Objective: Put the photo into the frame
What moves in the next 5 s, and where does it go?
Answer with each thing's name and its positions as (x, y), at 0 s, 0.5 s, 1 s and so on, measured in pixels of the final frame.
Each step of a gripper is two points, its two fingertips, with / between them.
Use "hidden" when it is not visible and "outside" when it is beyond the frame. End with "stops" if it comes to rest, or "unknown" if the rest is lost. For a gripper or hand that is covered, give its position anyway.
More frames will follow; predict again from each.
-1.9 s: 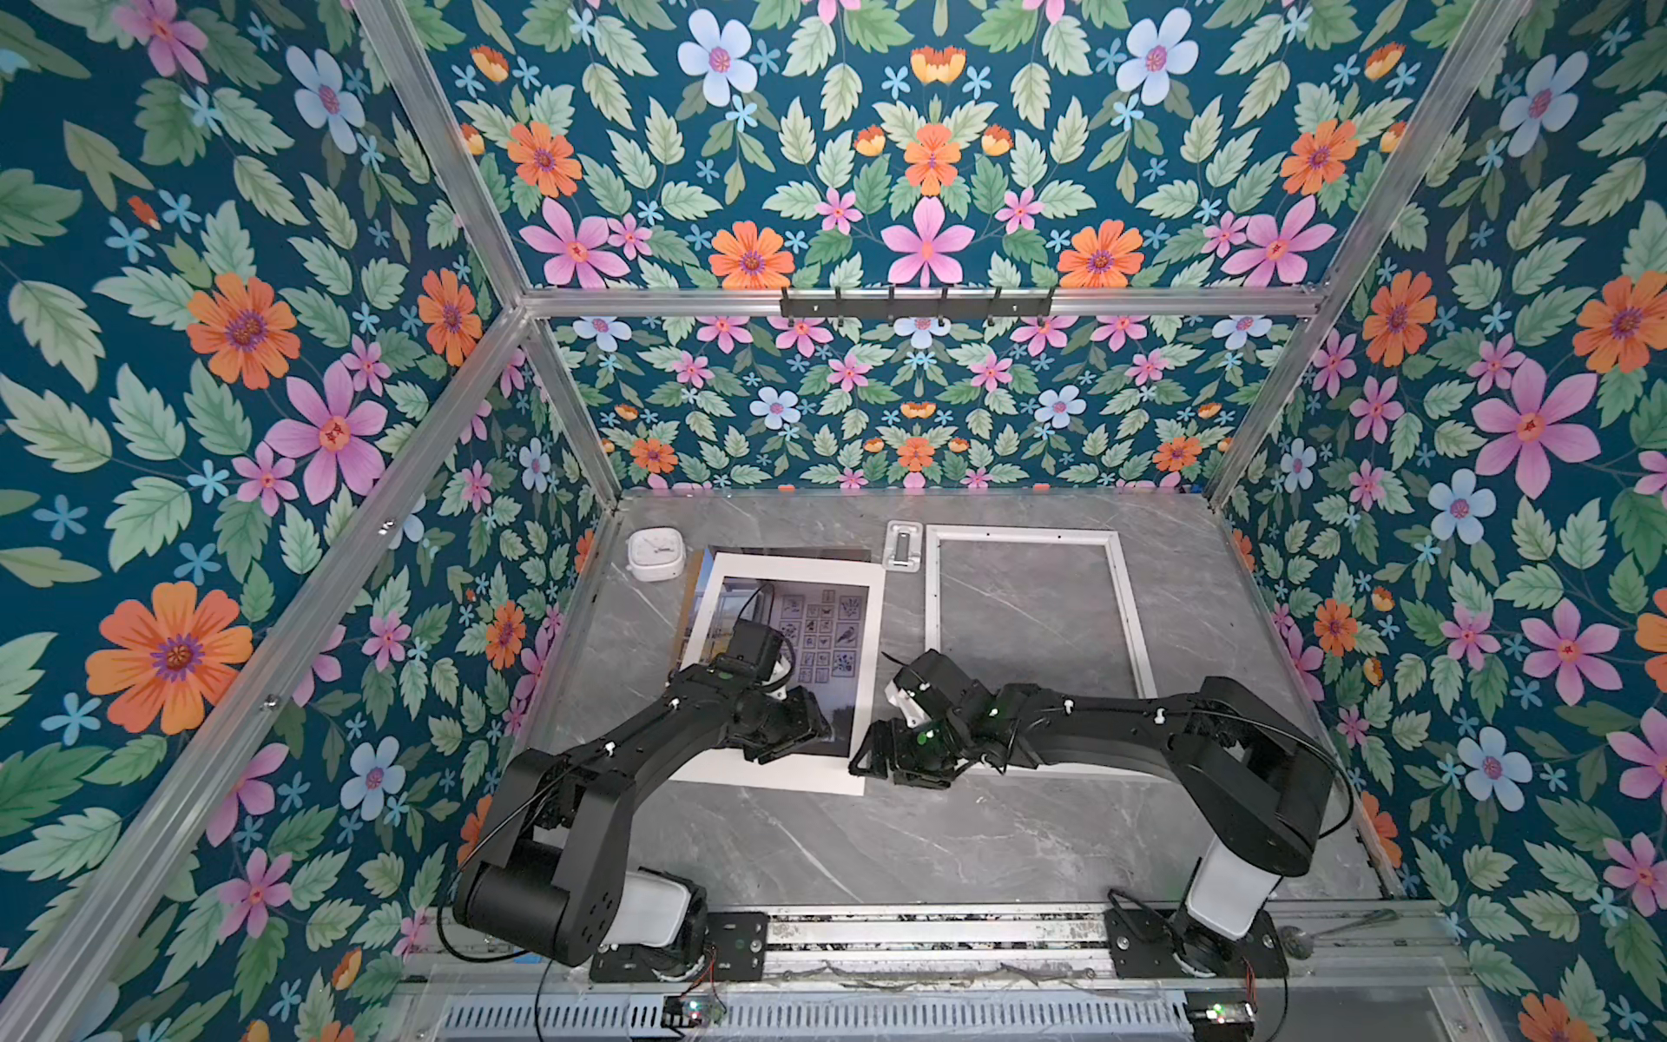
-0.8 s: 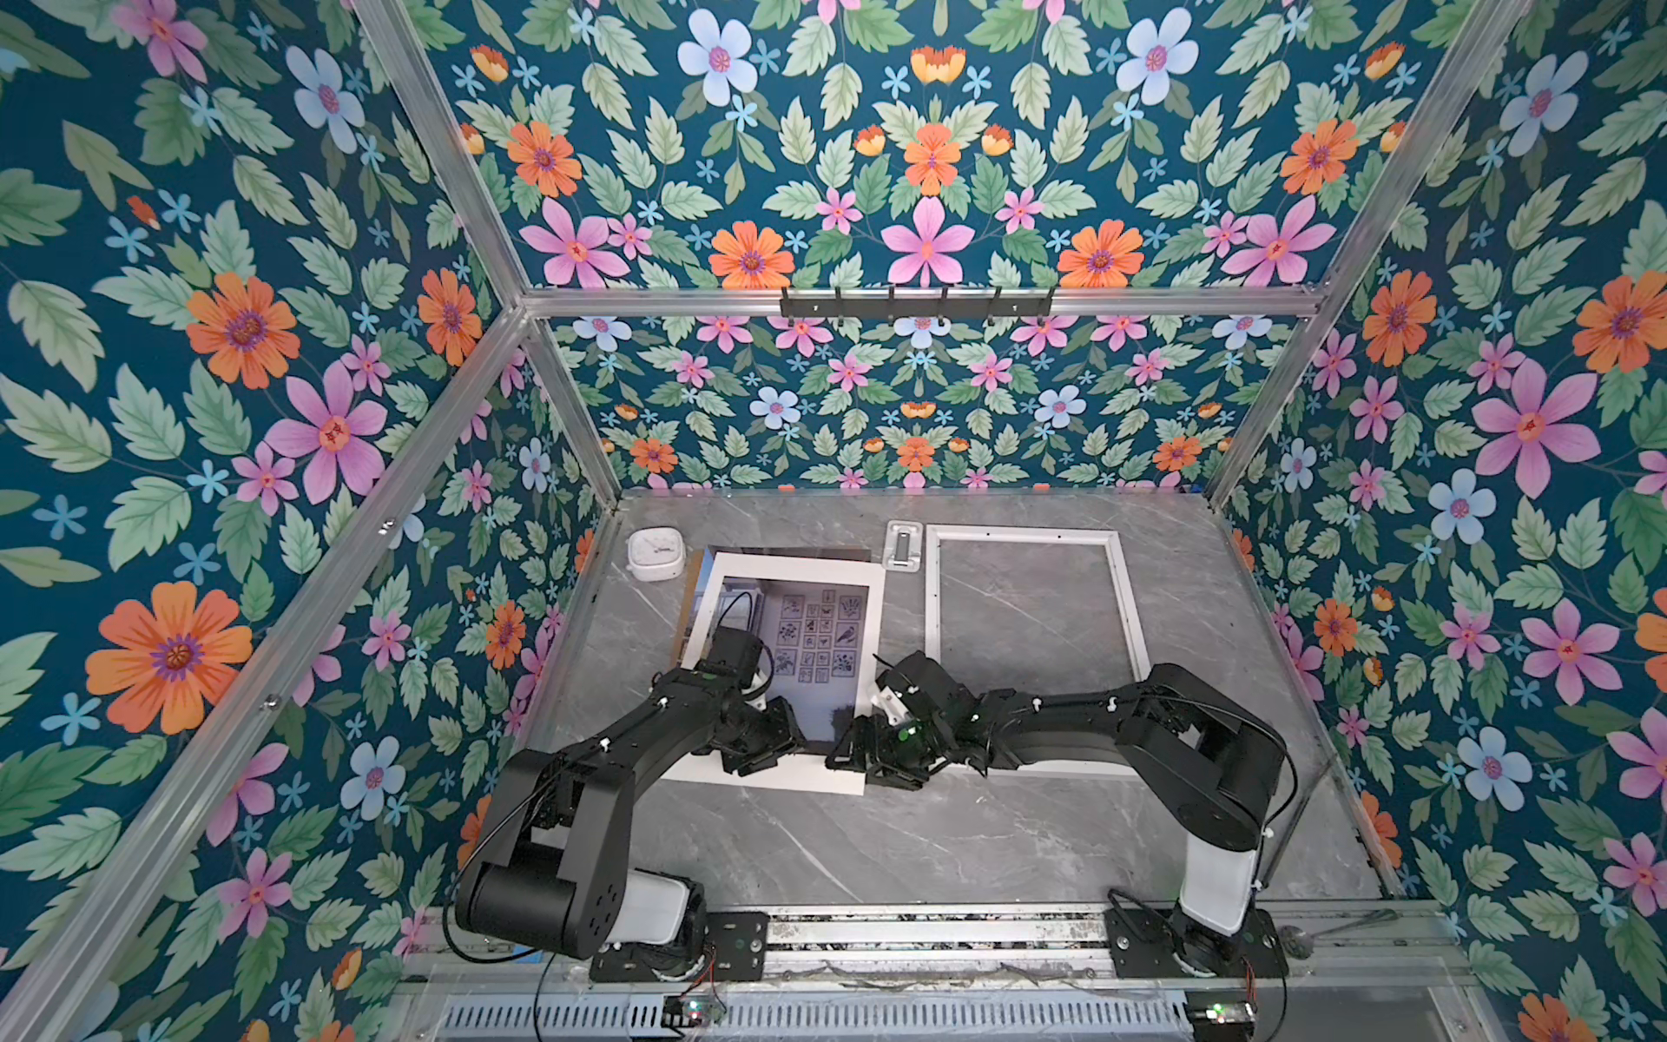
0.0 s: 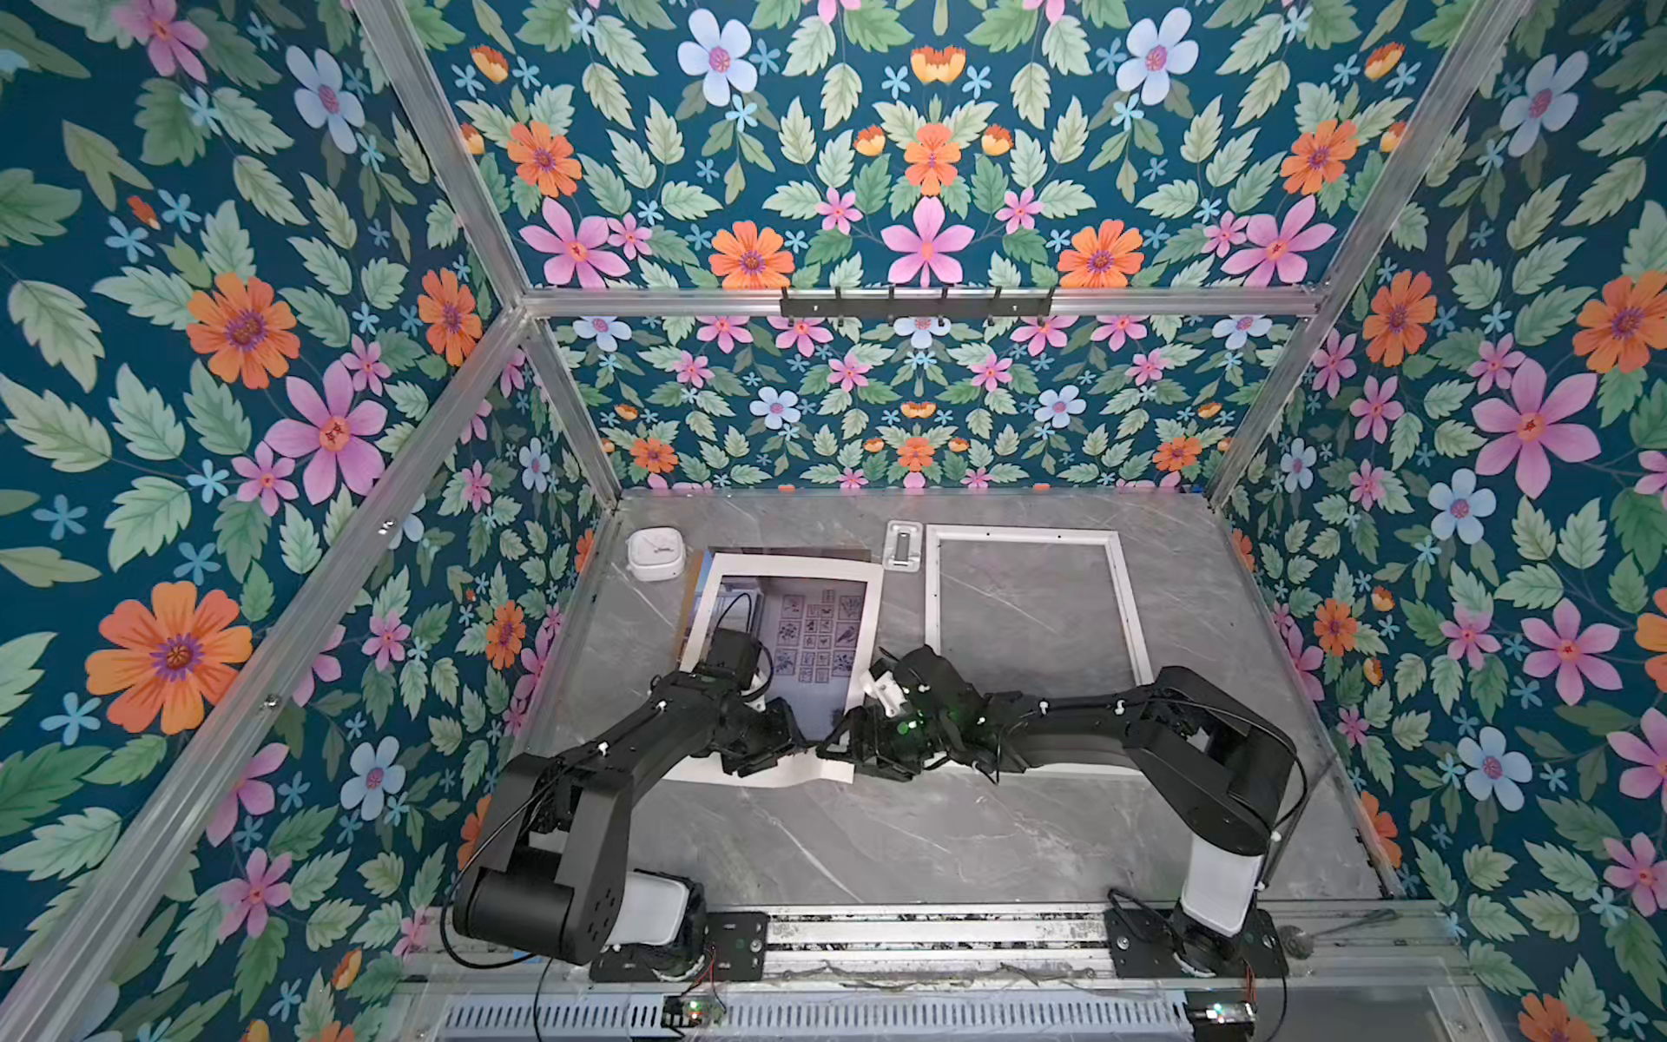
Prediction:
white mat board: (779, 667) (777, 665) (776, 664) (775, 664) (772, 664) (803, 662) (864, 658) (913, 660) (953, 666) (973, 659) (988, 651)
robot's left gripper: (777, 763)/(805, 749) (777, 761)/(805, 748) (775, 761)/(803, 748) (773, 762)/(801, 749) (772, 760)/(800, 747) (771, 732)/(801, 719) (794, 689)/(826, 675) (832, 681)/(864, 667) (842, 700)/(873, 687) (865, 698)/(890, 687) (887, 696)/(897, 691)
robot's right gripper: (820, 749)/(851, 764) (830, 748)/(854, 760) (832, 751)/(848, 761) (832, 744)/(842, 753) (839, 750)/(840, 751) (854, 733)/(855, 734) (936, 733)/(938, 733) (1020, 752)/(1022, 752) (1059, 754)/(1060, 755) (1085, 739)/(1086, 740) (1091, 733)/(1092, 734)

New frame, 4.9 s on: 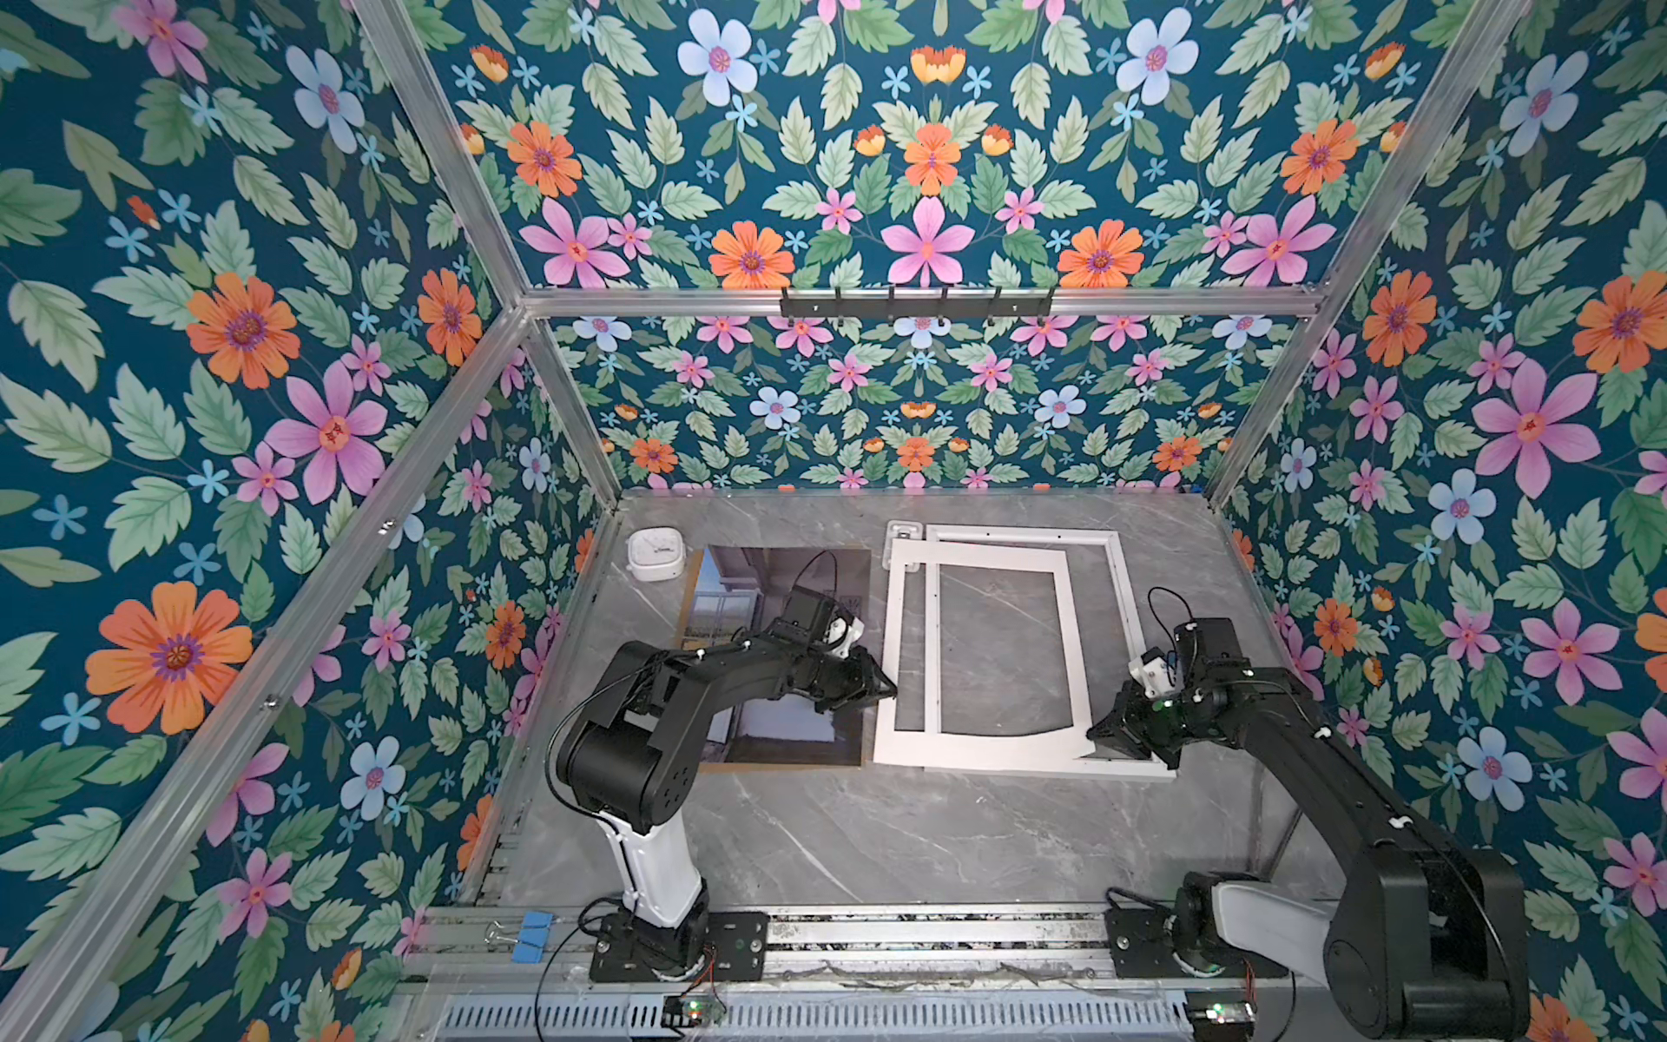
white mat board: (985, 651) (1000, 649) (1015, 647) (1027, 643) stops
robot's left gripper: (882, 698)/(896, 691) (904, 688)/(906, 687) (923, 682)/(923, 682) (933, 670)/(933, 670) (942, 663)/(942, 663) (944, 667)/(944, 667) (944, 669)/(944, 669) (951, 669)/(951, 669) (933, 672)/(958, 662) (864, 673)/(894, 661) (789, 676)/(820, 663)
robot's right gripper: (1088, 735)/(1090, 736) (1101, 729)/(1102, 731) (1117, 713)/(1118, 715) (1132, 706)/(1134, 707) (1137, 699)/(1139, 700) (1131, 692)/(1158, 713) (1125, 683)/(1181, 725) (1107, 690)/(1158, 733) (1091, 688)/(1136, 730) (1022, 686)/(1069, 715) (916, 688)/(964, 704)

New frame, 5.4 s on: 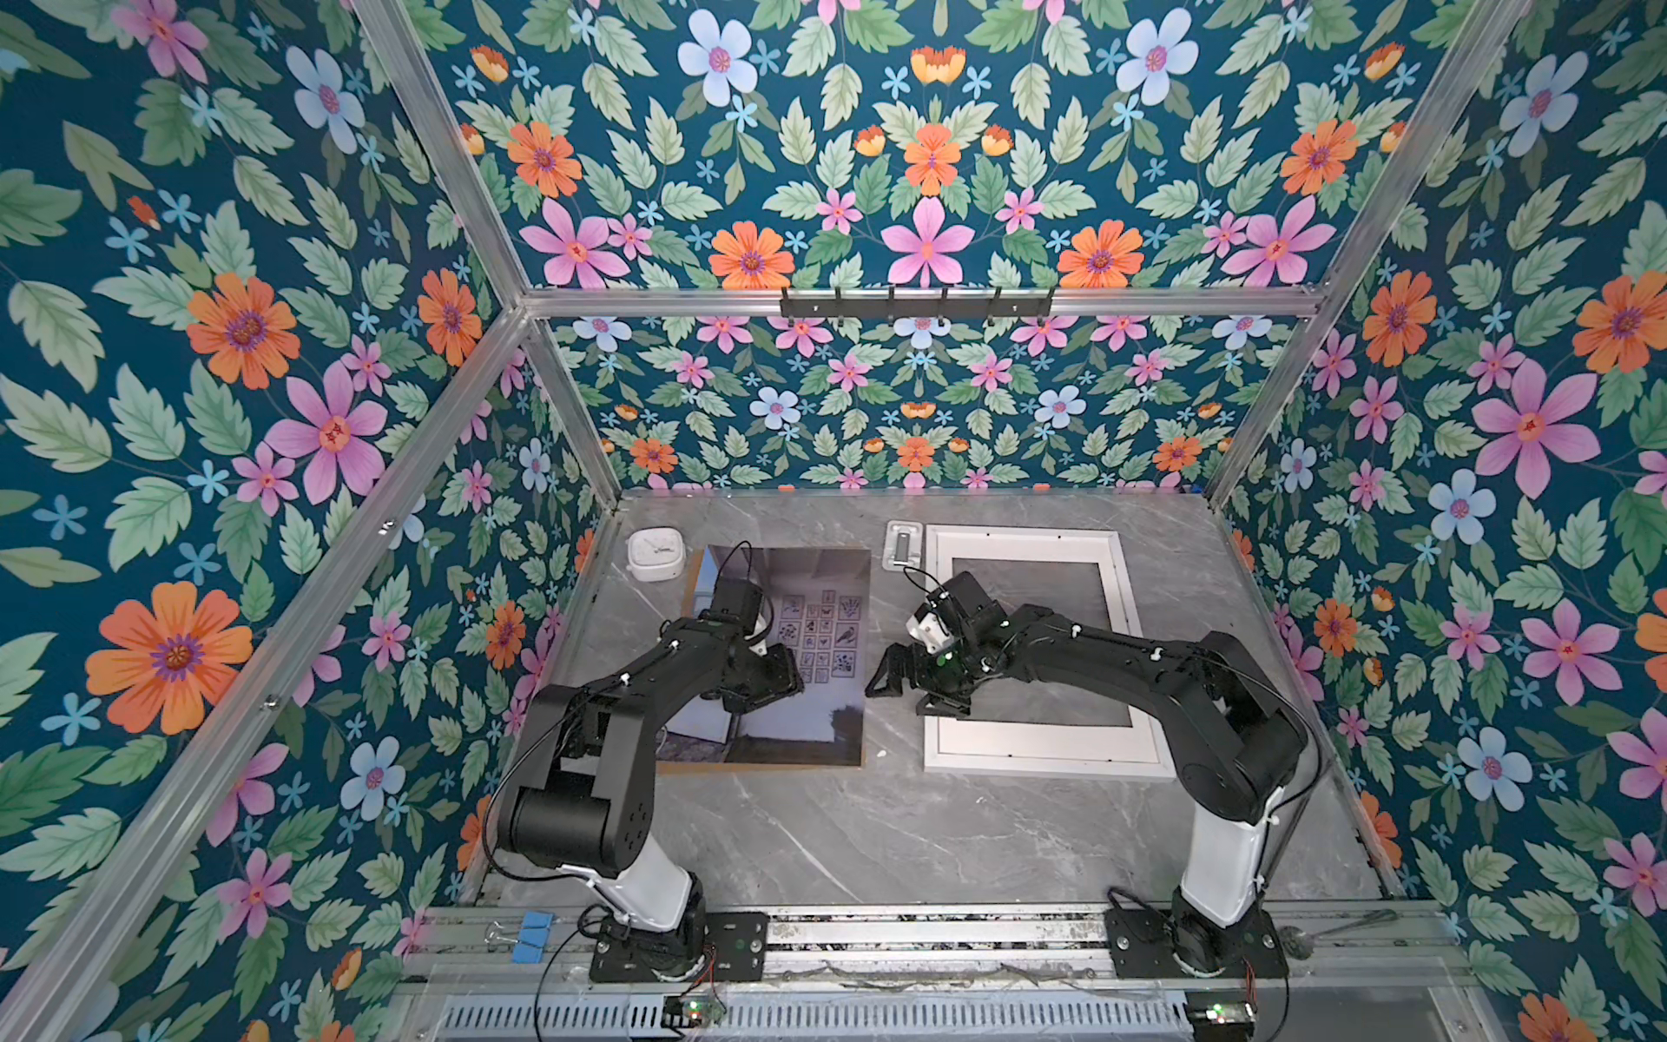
robot's left gripper: (768, 699)/(801, 686) (781, 711)/(812, 697) (747, 682)/(785, 665) (655, 673)/(700, 638) (664, 677)/(705, 643) (671, 677)/(709, 643) stops
robot's right gripper: (870, 690)/(916, 708) (850, 676)/(895, 696) (841, 674)/(884, 694) (833, 673)/(875, 692) (830, 672)/(870, 690) (829, 671)/(868, 690) (835, 664)/(867, 690) (834, 654)/(860, 680) (842, 666)/(864, 688) (855, 680)/(862, 687) (861, 679)/(862, 680)

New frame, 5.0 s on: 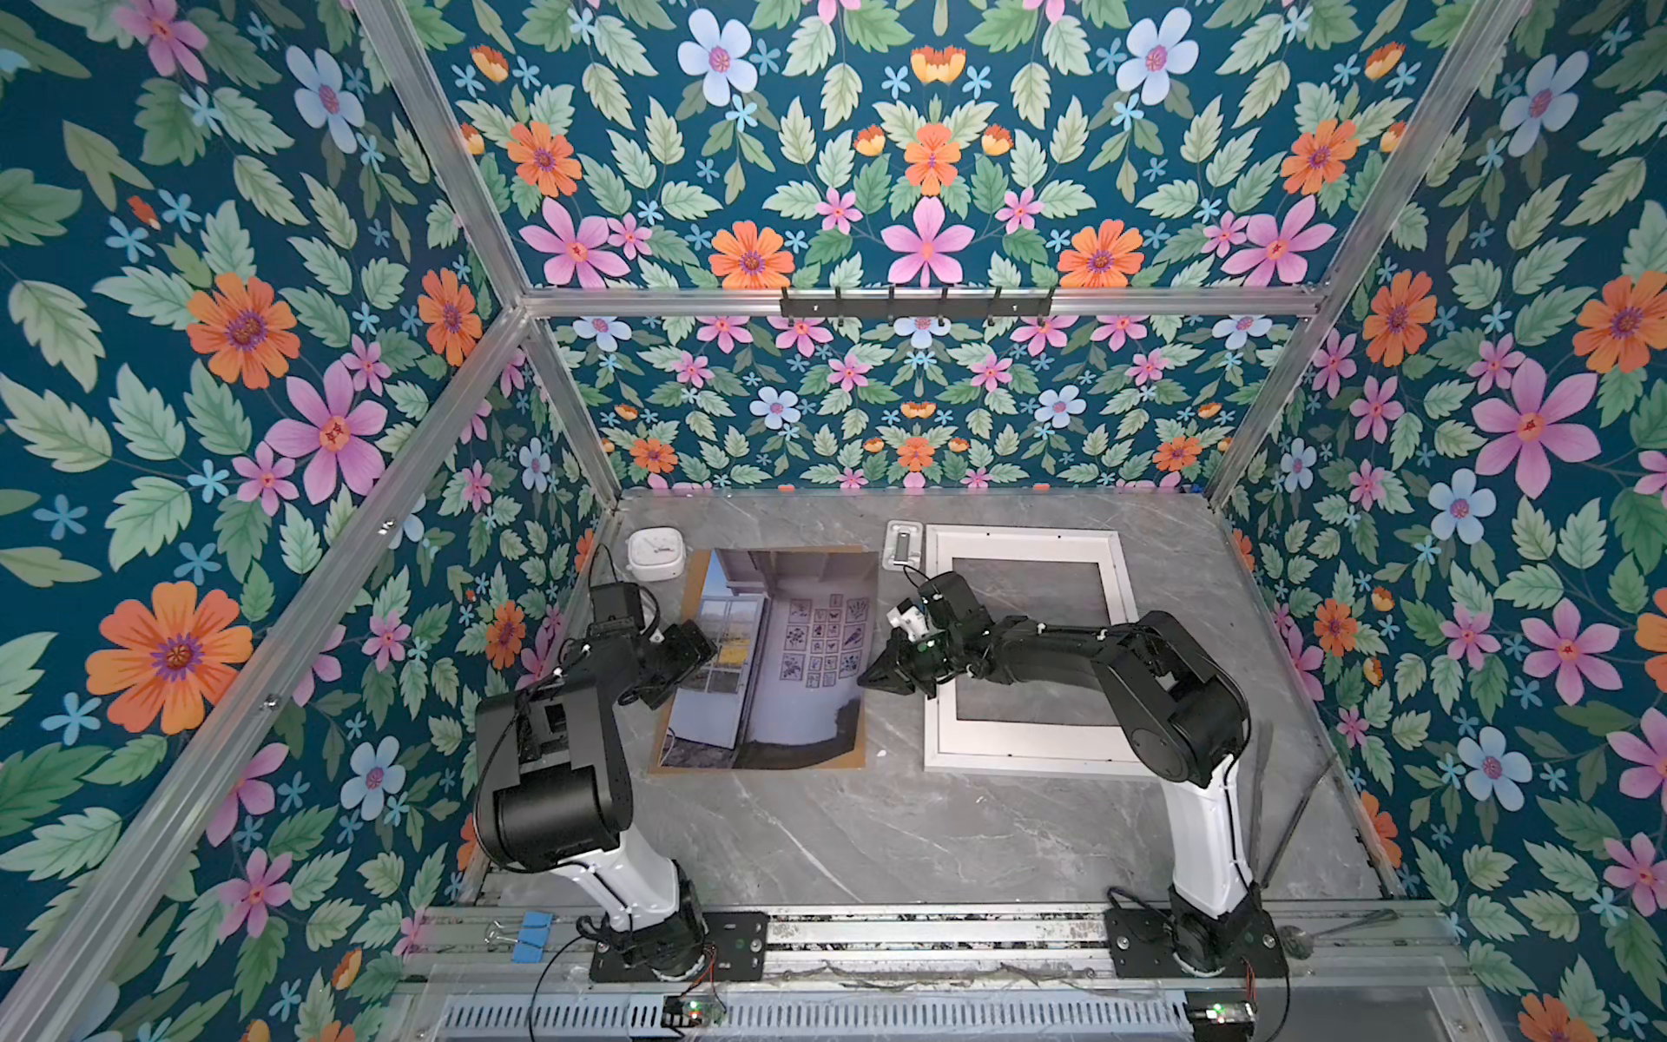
photo print: (781, 659) (801, 681) (863, 705) (904, 716) stops
robot's left gripper: (678, 681)/(713, 648) (686, 681)/(721, 647) (750, 681)/(787, 655) (785, 715)/(820, 691) (791, 759)/(824, 736) (796, 769)/(828, 747) stops
robot's right gripper: (861, 679)/(862, 680) (882, 681)/(884, 682) (963, 703)/(965, 704) (1020, 715)/(1021, 716) (1012, 711)/(1036, 725) (1017, 766)/(1045, 786) (989, 765)/(1010, 784) (988, 756)/(999, 767) (992, 756)/(1004, 767) stops

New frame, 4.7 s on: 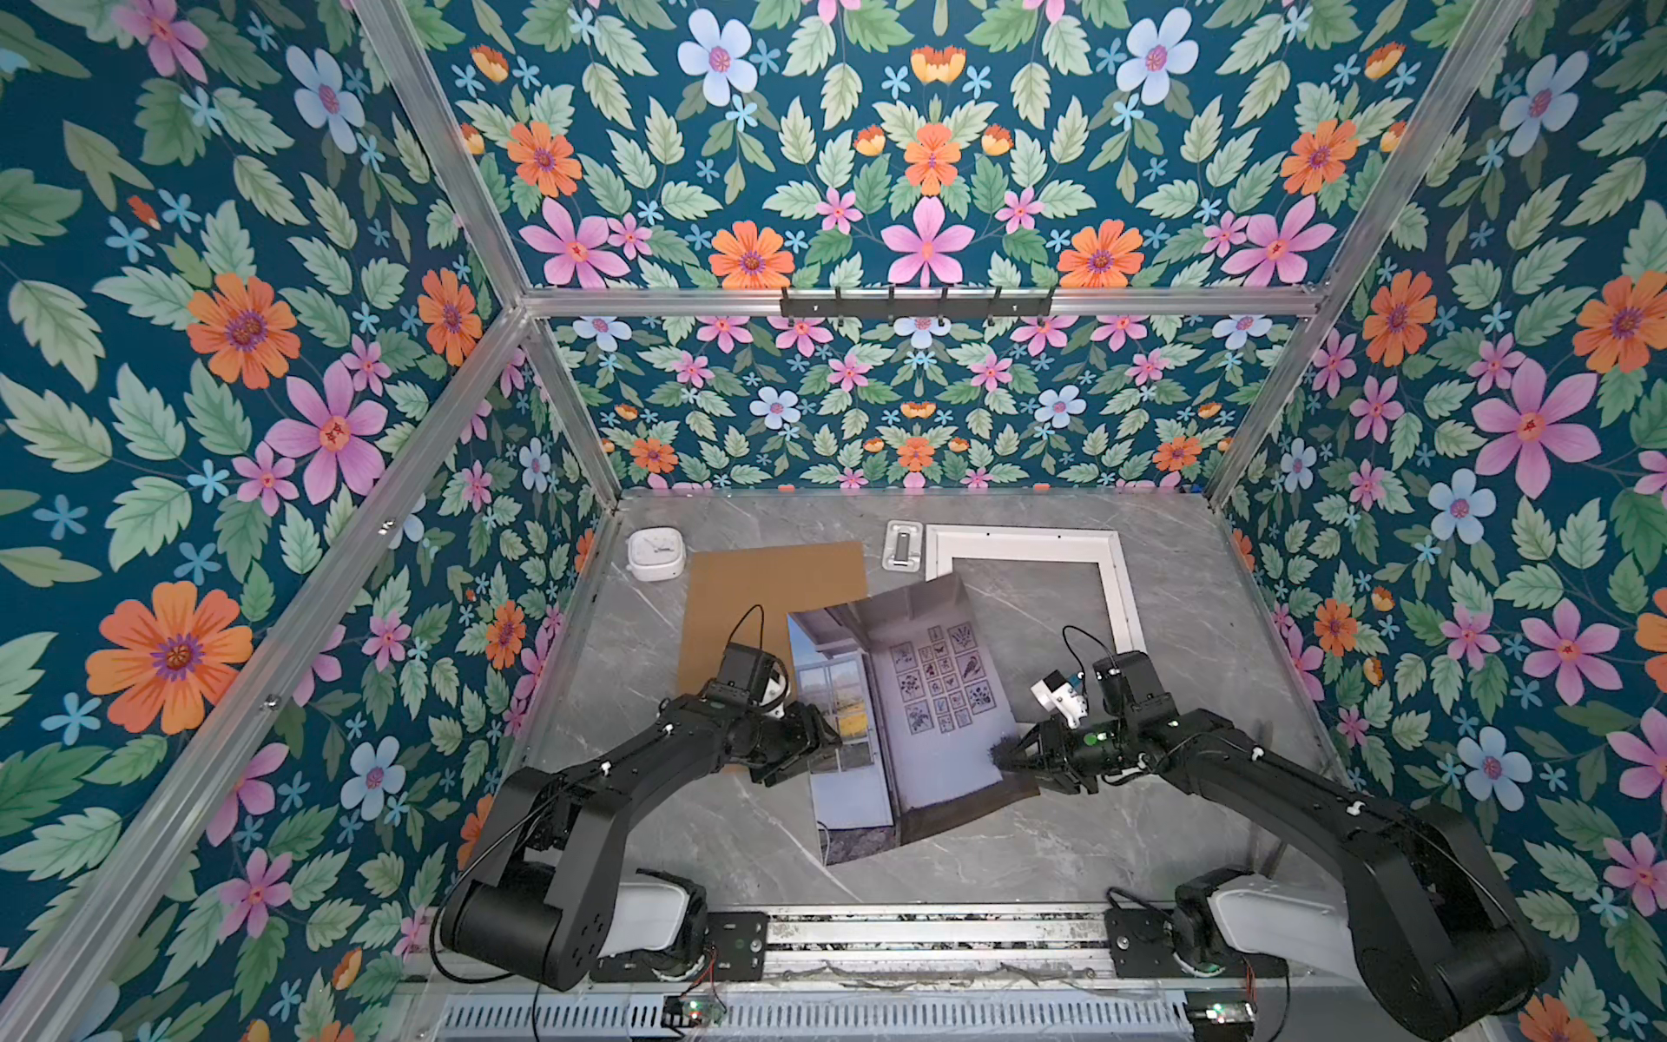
photo print: (906, 714) (906, 711) (909, 706) (929, 691) (961, 680) (964, 683) (974, 680) (983, 660) (978, 609) (983, 586) (989, 575)
robot's left gripper: (807, 766)/(839, 745) (807, 766)/(839, 745) (801, 765)/(838, 741) (820, 766)/(849, 742) (852, 763)/(878, 742) (880, 756)/(898, 742) (895, 728)/(895, 728) (916, 671)/(916, 671) (944, 580)/(944, 580) (954, 543)/(954, 543) (958, 519)/(958, 519)
robot's right gripper: (999, 764)/(1009, 773) (1002, 764)/(1008, 770) (1003, 745)/(1004, 746) (1025, 722)/(1026, 724) (1062, 724)/(1063, 726) (1065, 727)/(1067, 729) (1065, 725)/(1068, 729) (1063, 703)/(1095, 728) (1045, 677)/(1087, 681) (1028, 650)/(1072, 628) (1008, 634)/(1047, 603)

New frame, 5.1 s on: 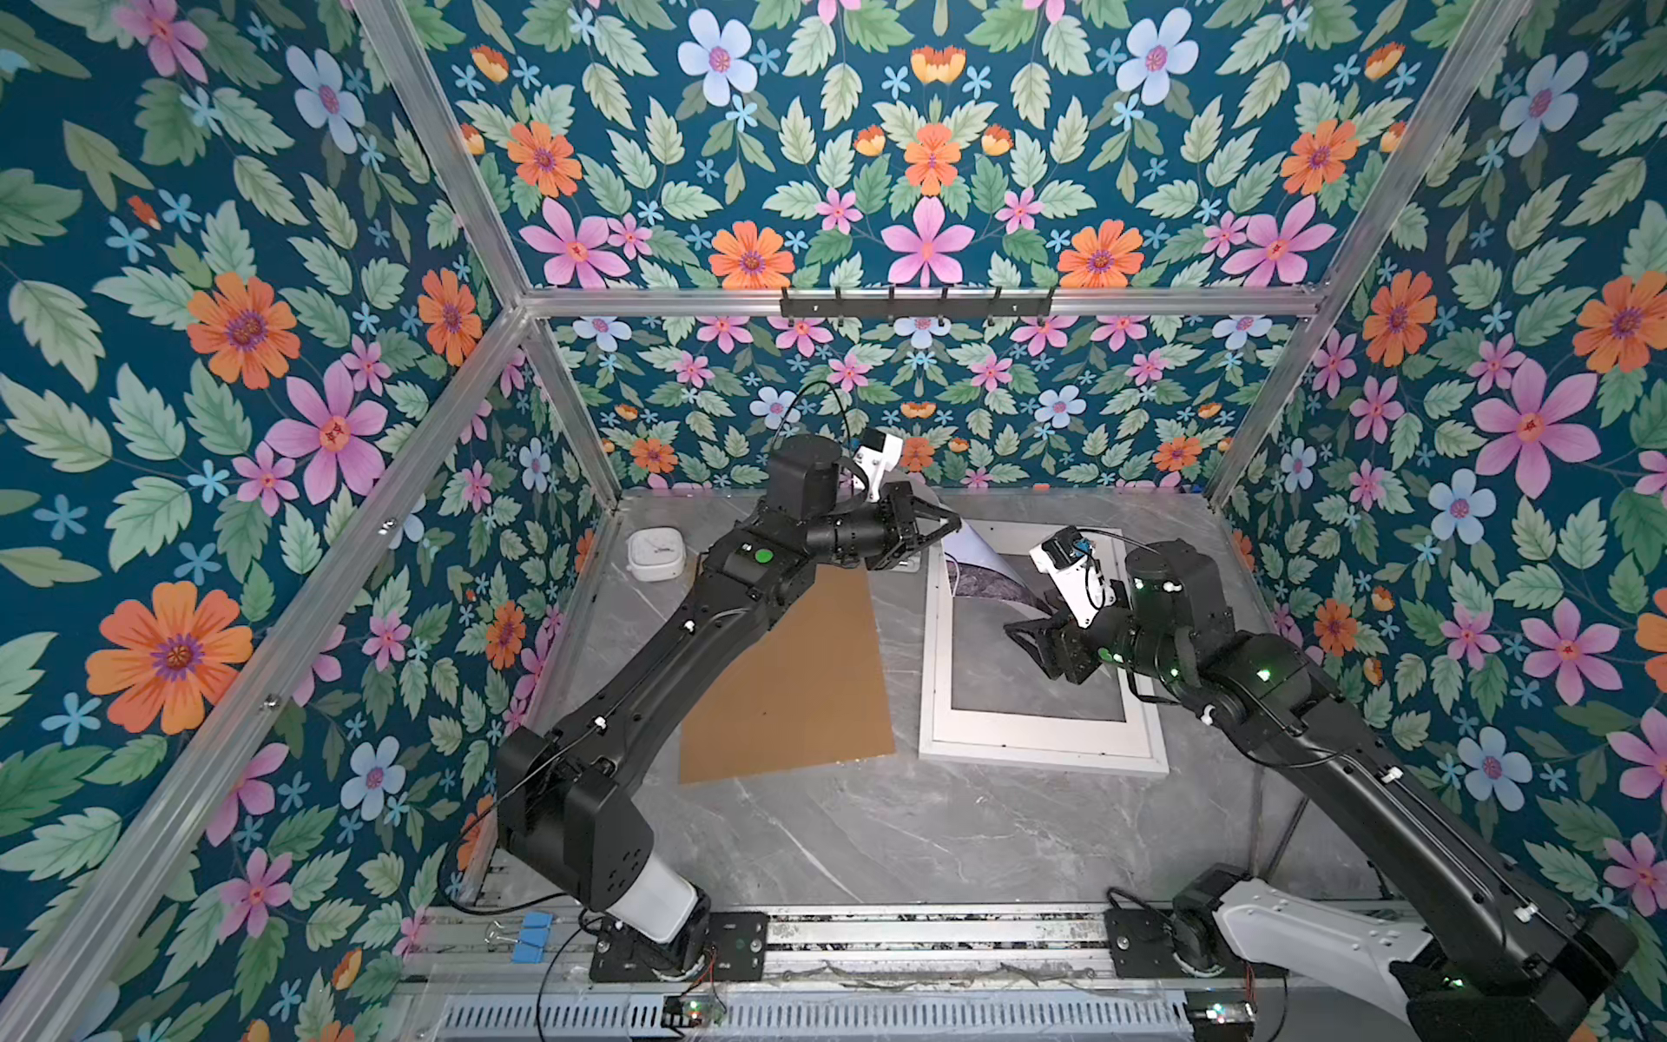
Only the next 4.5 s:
photo print: (990, 573) (987, 570) (987, 581) (974, 594) (969, 574) (988, 584) (1008, 595) (1018, 605) (1023, 609) (1011, 618)
robot's left gripper: (958, 518)/(958, 518) (957, 513)/(957, 513) (956, 510)/(956, 510) (941, 511)/(960, 496) (866, 529)/(905, 507) (866, 615)/(897, 590) (888, 690)/(906, 655) (928, 691)/(940, 660) (956, 664)/(961, 643) (958, 650)/(959, 650)
robot's right gripper: (1008, 627)/(1044, 597) (1006, 600)/(1028, 581) (1011, 591)/(1016, 586) (1006, 588)/(1008, 586) (1007, 572)/(1008, 571) (1057, 594)/(1059, 595) (1067, 609)/(1068, 611) (1073, 608)/(1073, 609) (1076, 612)/(1077, 613) (1075, 631)/(1077, 633)

